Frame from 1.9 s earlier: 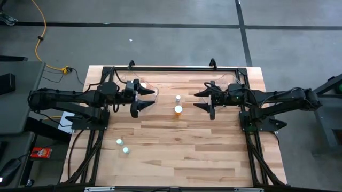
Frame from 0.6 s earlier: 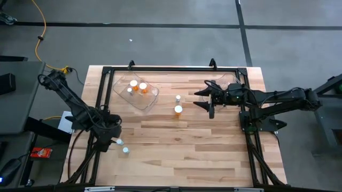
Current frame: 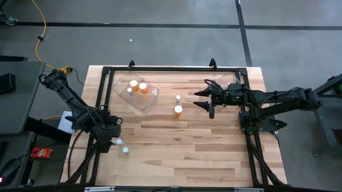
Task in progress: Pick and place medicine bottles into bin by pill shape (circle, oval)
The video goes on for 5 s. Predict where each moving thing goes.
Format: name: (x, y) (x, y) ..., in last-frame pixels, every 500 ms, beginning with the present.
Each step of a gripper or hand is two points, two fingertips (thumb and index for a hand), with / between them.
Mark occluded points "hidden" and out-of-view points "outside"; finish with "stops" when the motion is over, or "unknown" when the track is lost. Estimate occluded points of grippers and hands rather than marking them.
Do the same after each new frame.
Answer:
robot's left gripper: (118, 135)/(115, 144) (119, 136)/(115, 148) (124, 138)/(121, 150) (123, 140)/(122, 147) (123, 141)/(122, 146) (123, 143)/(122, 147) (122, 140)/(121, 146) (121, 140)/(120, 147) (121, 141)/(121, 146) (121, 142)/(121, 146) (122, 139)/(121, 142)

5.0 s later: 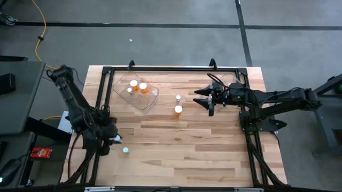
small vial with light blue cap: (117, 139) (135, 120) (164, 109) (171, 103) (172, 103) (172, 102) (173, 102) (173, 102) (172, 103) (175, 101) (190, 95)
robot's left gripper: (122, 139)/(121, 142) (139, 119)/(139, 123) (167, 109)/(167, 112) (174, 104)/(174, 107) (176, 103)/(177, 107) (177, 103)/(177, 107) (178, 103)/(178, 107) (178, 103)/(178, 106) (178, 102)/(178, 106) (176, 100)/(176, 109) (165, 93)/(165, 103)
robot's right gripper: (193, 99)/(194, 92) (187, 105)/(188, 98) (175, 110)/(176, 101) (172, 107)/(174, 99) (172, 108)/(173, 100) (172, 107)/(173, 100) (172, 106)/(172, 100) (172, 105)/(172, 101) (172, 105)/(172, 101) (172, 104)/(173, 100) (189, 93)/(190, 89)

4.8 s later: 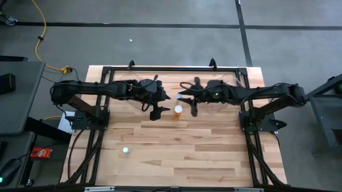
small vial with light blue cap: (179, 97) (205, 93) (213, 92) (214, 93) (213, 94) (213, 95) (212, 96) (212, 97) (212, 97) hidden hidden
robot's left gripper: (170, 99)/(170, 109) (157, 88)/(158, 97) (151, 86)/(153, 94) (150, 85)/(153, 93) (150, 85)/(153, 92) (150, 85)/(153, 93) (145, 83)/(147, 91) (145, 85)/(145, 94) stops
robot's right gripper: (178, 98)/(178, 94) (206, 92)/(207, 89) (211, 91)/(213, 90) (214, 93)/(216, 92) (213, 94)/(216, 93) (211, 94)/(216, 92) (207, 84)/(210, 80) (207, 88)/(208, 82) (206, 87)/(207, 82) (188, 103)/(189, 97) (185, 100)/(187, 94)

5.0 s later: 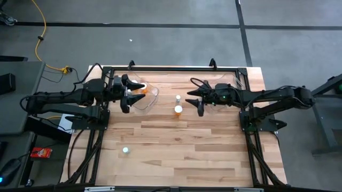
orange pill bottle with white cap: (178, 111) (178, 111) (178, 111) (177, 110) (177, 110) (179, 110) (180, 109) (180, 108) (187, 104) (188, 99) (188, 94)
robot's left gripper: (145, 86)/(146, 94) (161, 93)/(163, 100) (175, 102)/(177, 110) (179, 106)/(180, 114) (178, 105)/(180, 113) (181, 106)/(179, 115) (183, 108)/(177, 114) (182, 108)/(175, 112) (185, 106)/(178, 110) (187, 98)/(184, 107) (187, 87)/(186, 95)
robot's right gripper: (185, 100)/(187, 94) (188, 95)/(190, 89) (193, 89)/(195, 83) (193, 89)/(195, 83) (193, 89)/(195, 83) (193, 89)/(195, 83) (193, 89)/(195, 84) (193, 89)/(195, 84) (193, 89)/(195, 84) (193, 89)/(195, 83) (193, 86)/(195, 81)

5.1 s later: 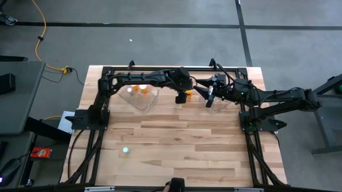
orange pill bottle with white cap: (188, 93) (187, 92) (186, 92) (184, 88) (175, 74) (163, 73) (156, 83) (156, 84) (151, 85) (144, 87) (141, 90)
human hand: (170, 191)/(168, 185) (170, 190)/(168, 184) (170, 189)/(168, 182) (167, 188)/(164, 181) (152, 185)/(147, 178) outside outside outside outside outside outside
robot's left gripper: (189, 86)/(189, 94) (187, 88)/(188, 96) (185, 90)/(185, 97) (185, 90)/(185, 95) (174, 72)/(175, 77) (160, 70)/(161, 74) (155, 80)/(155, 84) (155, 81)/(156, 84) (143, 84)/(144, 89) (136, 91)/(137, 95) (135, 94)/(136, 98)

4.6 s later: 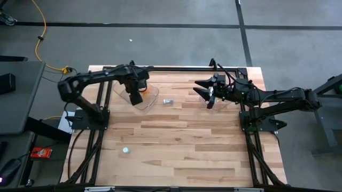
orange pill bottle with white cap: (142, 87) (141, 91) (140, 96) (139, 98) (137, 101) stops
robot's left gripper: (134, 93)/(135, 97) (136, 94)/(137, 98) (135, 95)/(136, 99) (135, 93)/(136, 99) (139, 91)/(142, 97) (155, 74)/(157, 81) (148, 84)/(149, 92) (148, 84)/(148, 92) (148, 85)/(148, 93) (149, 85)/(148, 93) (139, 122)/(137, 131)

